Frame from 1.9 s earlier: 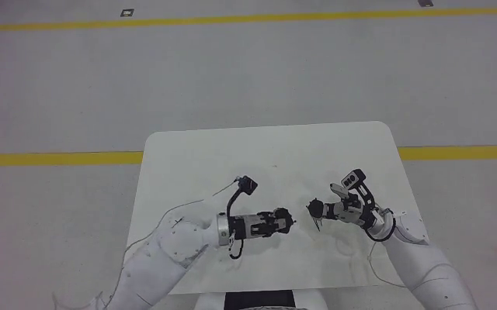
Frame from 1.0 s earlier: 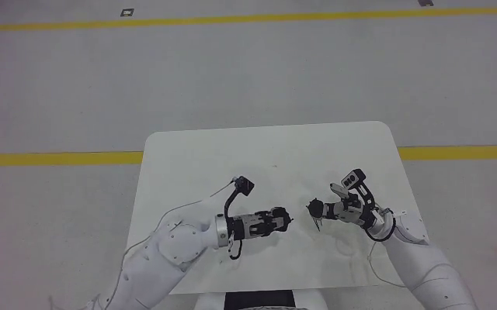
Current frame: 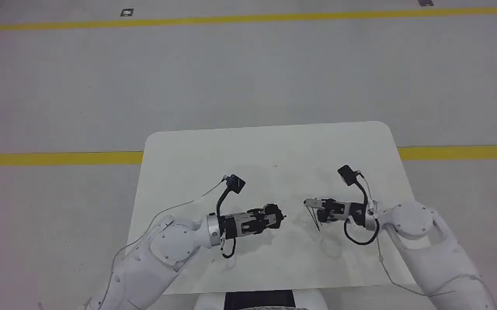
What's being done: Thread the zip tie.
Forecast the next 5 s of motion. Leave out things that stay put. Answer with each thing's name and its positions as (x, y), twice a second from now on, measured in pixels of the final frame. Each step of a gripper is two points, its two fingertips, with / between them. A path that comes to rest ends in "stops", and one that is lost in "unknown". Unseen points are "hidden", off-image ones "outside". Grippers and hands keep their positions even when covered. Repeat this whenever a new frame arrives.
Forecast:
right gripper: (304, 202)/(318, 215) (303, 206)/(317, 208) (297, 220)/(319, 207) (295, 226)/(318, 205) (293, 230)/(313, 206) (294, 232)/(315, 206) (302, 224)/(311, 211) (306, 219)/(310, 213) (308, 217)/(310, 213) stops

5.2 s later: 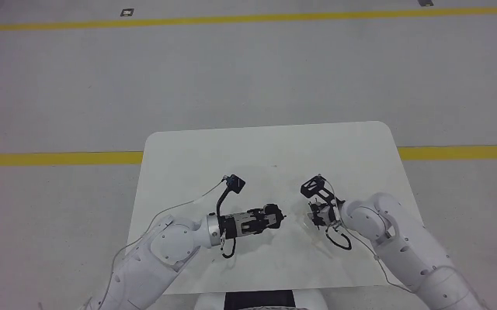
black zip tie: (312, 219) (312, 218) (313, 217) (313, 217) (312, 218) (312, 219) (312, 218) (313, 214) (315, 207) (315, 201) (313, 184)
right gripper: (308, 215)/(310, 212) (308, 216)/(311, 213) (309, 216)/(312, 213) (308, 217)/(311, 212) (308, 216)/(311, 213) (309, 216)/(311, 214) (309, 215)/(311, 214) (311, 211)/(312, 210) (315, 204)/(316, 203) (314, 198)/(316, 197) (314, 182)/(316, 181)

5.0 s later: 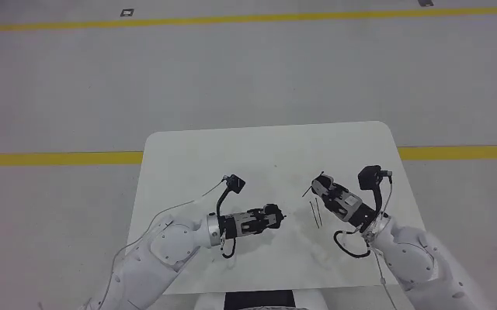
black zip tie: (313, 184) (314, 182) (311, 191) (308, 198) (302, 206) stops
right gripper: (314, 182)/(316, 181) (315, 180)/(317, 178) (312, 190)/(314, 188) (309, 196)/(311, 195) (304, 204)/(306, 202) stops

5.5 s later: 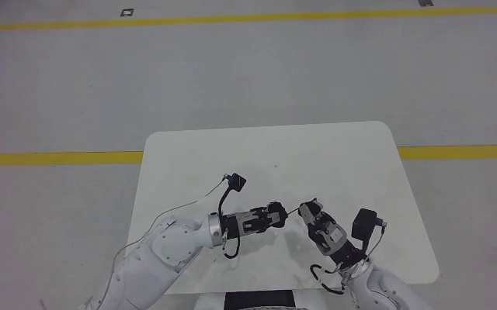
black zip tie: (301, 207) (302, 207) (303, 207) (304, 207) (309, 207) (311, 207) (312, 207) (313, 213) (314, 224) (314, 224) (306, 214)
right gripper: (302, 205)/(304, 204) (303, 205)/(306, 204) (305, 205)/(307, 203) (306, 205)/(308, 203) (310, 205)/(313, 204) (312, 205)/(315, 204) (313, 205)/(315, 204) (314, 212)/(317, 211) (315, 223)/(318, 223) (315, 223)/(318, 223) (307, 214)/(309, 213)

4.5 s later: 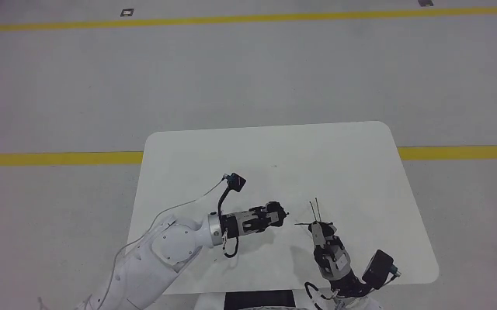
black zip tie: (314, 224) (306, 214) (306, 213) (305, 213) (304, 213) (304, 213) (300, 214) (297, 215) (296, 215) (296, 215) (292, 208)
right gripper: (315, 223)/(318, 223) (307, 214)/(309, 213) (307, 213)/(310, 212) (307, 213)/(309, 212) (306, 213)/(308, 212) (305, 213)/(308, 212) (301, 214)/(304, 213) (297, 215)/(300, 214) (295, 221)/(307, 212) (301, 233)/(331, 210) (312, 236)/(346, 213)

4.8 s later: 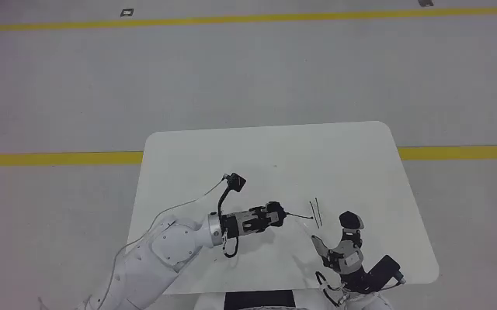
black zip tie: (296, 215) (285, 197) (289, 203) (292, 207) (279, 196) (258, 182) (254, 179) (254, 179) (254, 179) (254, 179) (292, 178)
black zip tie: (274, 216) (268, 202) (272, 209) (277, 216) (270, 207) (256, 195) (253, 193) (253, 193) (253, 193) (254, 193) (282, 195)
left gripper: (285, 213)/(284, 215) (277, 199)/(277, 201) (279, 207)/(281, 209) (283, 214)/(285, 215) (273, 204)/(276, 205) (257, 191)/(260, 192) (253, 188)/(256, 190) (253, 188)/(256, 190) (253, 188)/(256, 190) (254, 188)/(257, 190) (287, 191)/(289, 191)
right gripper: (312, 236)/(346, 213) (312, 236)/(346, 213) (312, 236)/(346, 213) (312, 236)/(346, 213) (312, 236)/(346, 213) (312, 236)/(346, 213) (308, 235)/(344, 210) (302, 232)/(342, 207) (296, 230)/(340, 203) (293, 223)/(334, 193) (292, 224)/(332, 193)

